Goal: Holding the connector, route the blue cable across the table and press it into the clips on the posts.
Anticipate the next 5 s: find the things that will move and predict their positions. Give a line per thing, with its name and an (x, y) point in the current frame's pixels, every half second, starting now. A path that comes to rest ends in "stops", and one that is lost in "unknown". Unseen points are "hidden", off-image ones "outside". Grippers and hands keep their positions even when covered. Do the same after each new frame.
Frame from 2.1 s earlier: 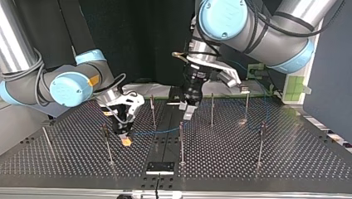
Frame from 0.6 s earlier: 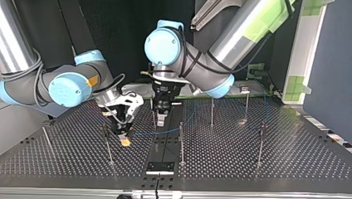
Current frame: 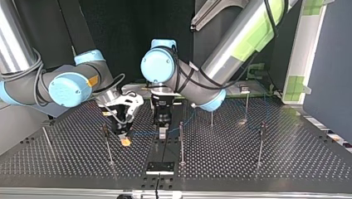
robot's left gripper: (161, 133) (160, 133) (164, 132) (164, 127) (166, 122) (166, 116) (169, 109) (172, 96) (173, 86) (169, 87) (166, 92)
robot's right gripper: (130, 137) (130, 137) (130, 137) (131, 135) (133, 122) (138, 107) (135, 95) (131, 93) (129, 92) (130, 92) (127, 96)

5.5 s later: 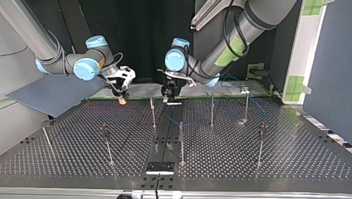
robot's left gripper: (165, 101) (168, 106) (170, 118) (170, 115) (164, 106) (159, 89) (141, 82) (136, 81) (136, 87) (130, 98) (135, 100)
robot's right gripper: (125, 98) (122, 101) (117, 106) (116, 107) (114, 106) (113, 106) (111, 104) stops

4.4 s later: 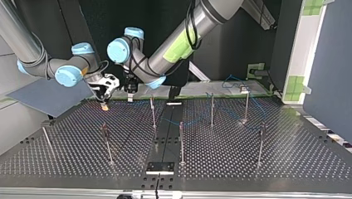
blue cable: (203, 107) (203, 107) (203, 107) (203, 107) (203, 107) (203, 107) (201, 108) (200, 109) (194, 111) (189, 113) (184, 114)
robot's left gripper: (130, 97) (135, 98) (132, 100) (138, 105) (139, 109) (139, 107) (136, 106) (131, 109) (133, 111) (127, 114) (116, 132)
robot's right gripper: (109, 105) (109, 105) (108, 105) (108, 105) (108, 105) (108, 105) (106, 107) (101, 113) (90, 120) (85, 123) (83, 125)

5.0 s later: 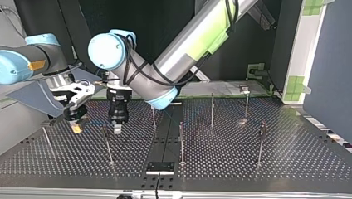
robot's left gripper: (116, 132) (117, 127) (131, 127) (121, 137) (128, 151) (127, 148) (134, 144) (131, 134) (131, 117) (143, 111) (153, 111)

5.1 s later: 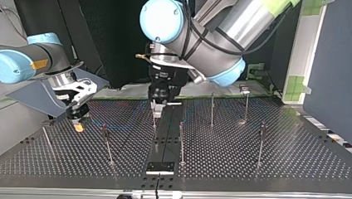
robot's left gripper: (155, 111) (160, 105) (164, 97) (175, 91) (181, 84) (188, 76) (203, 67) (211, 58) (203, 58) stops

